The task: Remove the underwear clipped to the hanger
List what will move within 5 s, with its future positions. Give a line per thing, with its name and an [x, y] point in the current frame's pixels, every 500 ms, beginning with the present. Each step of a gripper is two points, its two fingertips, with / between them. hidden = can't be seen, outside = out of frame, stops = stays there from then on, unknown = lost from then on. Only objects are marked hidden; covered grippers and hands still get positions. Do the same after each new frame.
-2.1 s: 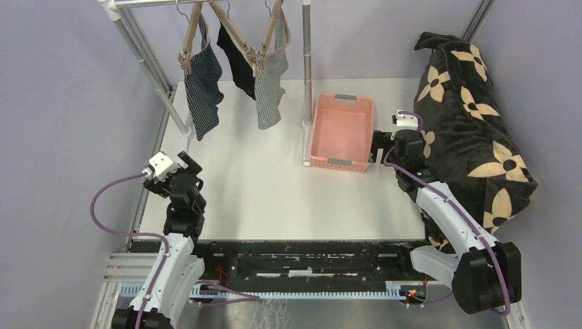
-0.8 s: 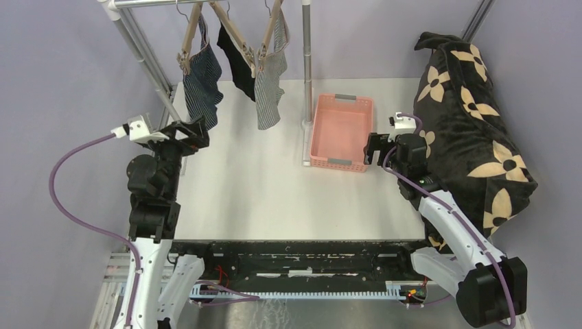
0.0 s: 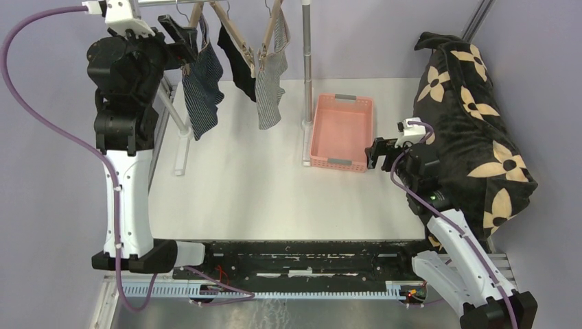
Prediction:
navy striped underwear: [202, 84] [201, 84] [201, 84] [203, 82] [205, 80] [206, 78] [206, 75] [199, 67] [200, 86] [205, 124] [227, 177]
wooden clip hanger: [191, 33] [191, 33] [191, 33] [192, 33] [193, 33] [192, 32] [191, 30] [184, 25] [184, 46] [193, 86] [219, 146]
robot's left gripper: [165, 33]/[194, 29] [175, 39]/[198, 37] [179, 37]/[199, 35] [186, 39]/[200, 38] [191, 36]/[195, 36] [192, 35]/[194, 35] [191, 33]/[193, 33] [182, 27]/[184, 27] [178, 46]/[181, 46] [194, 93]/[196, 93] [206, 159]/[208, 159]
robot's right gripper: [367, 149]/[393, 146] [364, 150]/[390, 146] [364, 150]/[390, 145] [363, 151]/[389, 147] [363, 152]/[389, 147] [363, 152]/[388, 147] [362, 154]/[387, 150] [362, 154]/[388, 150] [362, 154]/[388, 150] [361, 156]/[386, 151] [338, 154]/[358, 145]

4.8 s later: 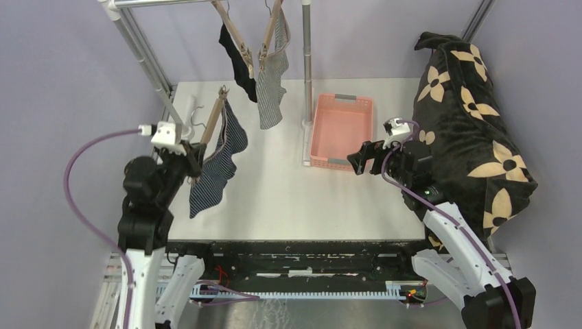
navy striped underwear: [219, 164] [243, 201] [269, 205] [278, 201] [277, 205] [266, 212] [255, 219] [250, 212] [253, 210] [257, 212] [260, 210]
wooden clip hanger: [208, 132] [239, 173] [260, 181] [269, 178] [271, 179] [269, 170] [267, 161] [264, 145] [268, 141] stops
grey striped underwear: [271, 75] [271, 75] [273, 73] [273, 73] [275, 72] [276, 70] [276, 69] [274, 66] [274, 65] stops
robot's left gripper: [203, 143]/[205, 143] [225, 185]/[227, 186] [242, 190]/[243, 192] [249, 188]/[249, 190] [250, 189]/[251, 190] [250, 188]/[251, 190] [247, 174]/[248, 176] [245, 155]/[246, 157] [247, 157]/[247, 159] [251, 154]/[252, 156] [254, 154]/[255, 156]
robot's right gripper: [348, 156]/[370, 150] [329, 155]/[345, 141] [319, 163]/[323, 138] [315, 169]/[314, 142] [308, 167]/[306, 144] [307, 158]/[306, 149] [307, 166]/[309, 139] [297, 152]/[303, 128] [270, 157]/[275, 132] [261, 147]/[266, 120] [257, 133]/[257, 133]

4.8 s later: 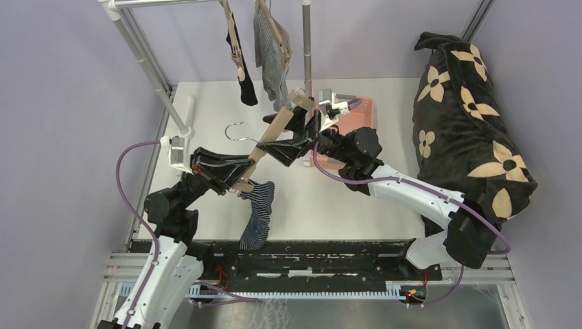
navy striped underwear: [258, 213] [262, 208] [266, 202] [272, 200] [278, 199] [284, 210] stops
wooden clip hanger: [269, 139] [271, 137] [274, 134] [279, 133] [286, 131] [287, 130] [285, 132] [279, 135] [274, 135] [269, 135] [254, 124]
robot's left gripper: [253, 156]/[254, 158] [254, 155]/[255, 156] [246, 155]/[250, 163] [238, 150]/[253, 168] [249, 152]/[257, 166] [255, 158]/[258, 169] [258, 151]/[260, 158] [263, 156]/[264, 159] [264, 157]/[265, 160] [265, 160]/[265, 161] [260, 151]/[260, 151]
robot's right gripper: [258, 143]/[263, 119] [257, 134]/[257, 133] [258, 136]/[258, 135] [268, 129]/[268, 128] [273, 130]/[273, 129] [273, 131]/[273, 129] [271, 132]/[271, 130] [265, 135]/[265, 134] [260, 133]/[260, 131] [257, 134]/[257, 132] [261, 136]/[266, 120]

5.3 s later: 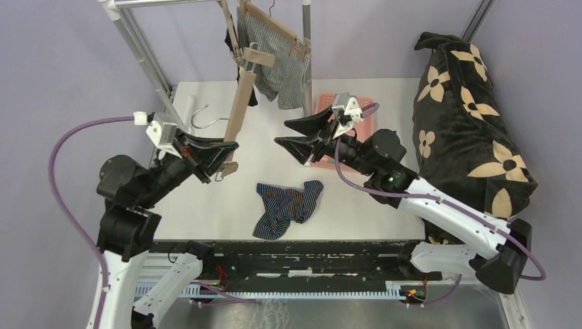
navy striped underwear: [286, 207] [286, 207] [286, 207] [287, 206] [290, 202] [300, 183] [322, 160] [339, 145] stops
wooden clip hanger: [237, 111] [181, 141] [193, 135] [202, 122] [191, 77] [181, 46] [175, 37] [169, 28] [167, 24] [166, 28] [161, 38]
robot's left gripper: [237, 140]/[237, 140] [183, 164]/[183, 164] [199, 161]/[199, 161] [203, 142]/[203, 142] [194, 102]/[194, 102] [185, 68]/[186, 68] [180, 56]/[180, 56] [174, 44]/[174, 44] [174, 37]/[174, 37] [169, 37]/[177, 35] [158, 41]/[175, 37]
robot's right gripper: [276, 137]/[285, 121] [284, 182]/[294, 170] [289, 216]/[298, 205] [284, 216]/[285, 214] [293, 214]/[293, 214] [325, 154]/[325, 154] [353, 133]/[353, 133] [349, 131]/[349, 131] [342, 133]/[342, 133] [342, 134]/[342, 134] [349, 134]/[349, 134]

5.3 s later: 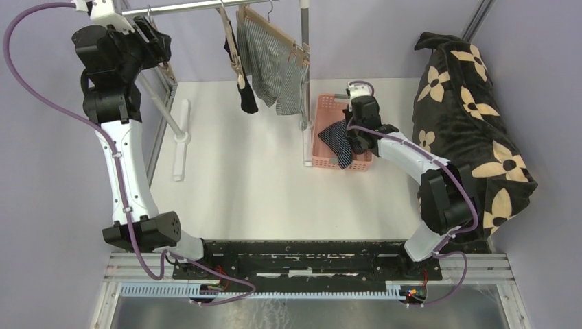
navy striped underwear: [340, 142] [334, 125] [336, 134] stops
black underwear: [241, 72] [232, 73] [236, 71] [236, 72] [237, 70] [234, 71] [234, 70] [234, 69] [237, 67] [231, 63] [232, 72]
robot's left gripper: [148, 42]/[169, 37] [139, 51]/[170, 43] [141, 53]/[171, 45] [126, 60]/[162, 54] [131, 83]/[168, 80] [133, 95]/[173, 97] [166, 89]/[197, 99] [170, 45]/[192, 46] [239, 30]/[268, 31] [234, 50]/[263, 48] [217, 33]/[249, 33]
robot's right gripper: [351, 124]/[351, 124] [348, 113]/[348, 113] [340, 132]/[353, 130] [352, 112]/[371, 110] [364, 121]/[385, 118] [369, 128]/[389, 126] [355, 139]/[374, 135] [349, 137]/[368, 131] [346, 137]/[366, 130] [345, 142]/[364, 135] [341, 147]/[360, 139]

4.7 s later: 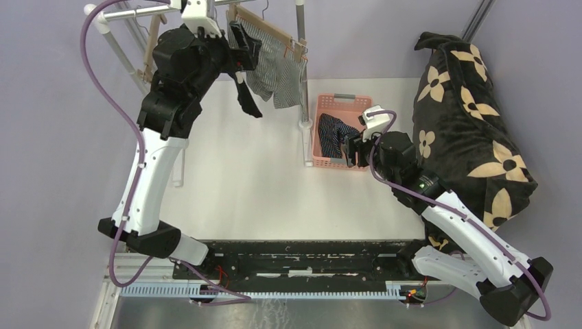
black underwear: [240, 74] [229, 71] [227, 69] [225, 68] [226, 65] [229, 60] [231, 55] [226, 55] [222, 56] [219, 73] [220, 103]
wooden clip hanger: [226, 43] [219, 44] [216, 43] [216, 42] [217, 40] [219, 37] [221, 34] [214, 36] [207, 37] [205, 55] [208, 82]
grey striped underwear: [267, 60] [270, 64] [271, 67] [267, 71] [265, 73] stops
robot's left gripper: [229, 42]/[260, 41] [211, 33]/[244, 32] [200, 35]/[234, 34] [182, 32]/[214, 30] [197, 40]/[221, 40] [210, 41]/[217, 41] [219, 39]/[220, 39] [218, 35]/[219, 35] [205, 32]/[206, 32] [201, 57]/[202, 57] [205, 88]/[205, 88]
robot's right gripper: [343, 145]/[362, 137] [340, 148]/[359, 140] [339, 151]/[356, 143] [337, 157]/[355, 148] [335, 157]/[352, 148] [333, 157]/[350, 148] [334, 158]/[351, 149] [336, 161]/[352, 152] [336, 162]/[352, 153] [335, 160]/[351, 152] [333, 156]/[350, 147]

